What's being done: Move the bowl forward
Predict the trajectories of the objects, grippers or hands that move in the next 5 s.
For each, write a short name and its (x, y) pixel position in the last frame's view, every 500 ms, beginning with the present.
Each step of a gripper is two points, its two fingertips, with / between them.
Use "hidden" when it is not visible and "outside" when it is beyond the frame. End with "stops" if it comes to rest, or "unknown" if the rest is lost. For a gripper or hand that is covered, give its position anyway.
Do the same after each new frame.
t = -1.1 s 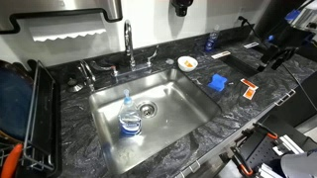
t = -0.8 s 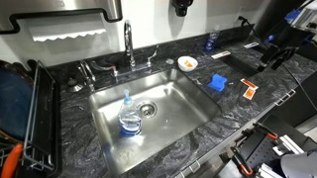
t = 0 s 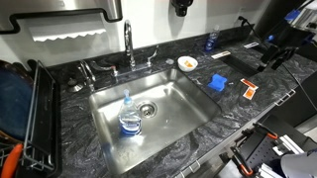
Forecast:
white bowl with orange packet: (188, 64) (188, 64) (188, 64) (188, 64) (188, 64) (188, 64) (188, 64) (187, 64) (188, 62) (196, 62) (209, 65)
gripper: (272, 68)/(260, 70) (266, 68)/(251, 68) (237, 62)/(217, 61) (231, 63)/(213, 59) (219, 64)/(204, 60) (207, 65)/(193, 60) (201, 69)/(187, 65) (198, 68)/(192, 66) (195, 64)/(194, 64) (205, 64)/(203, 63) (219, 70)/(218, 69)

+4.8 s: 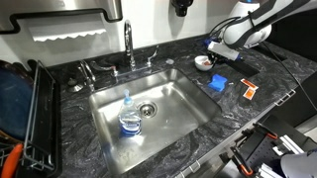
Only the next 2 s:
white bowl with orange packet: (205, 63) (216, 68) (226, 71) stops
gripper: (213, 67)/(212, 66) (226, 73)/(225, 73) (236, 82)/(230, 78) (241, 83)/(227, 75) (242, 77)/(227, 69)

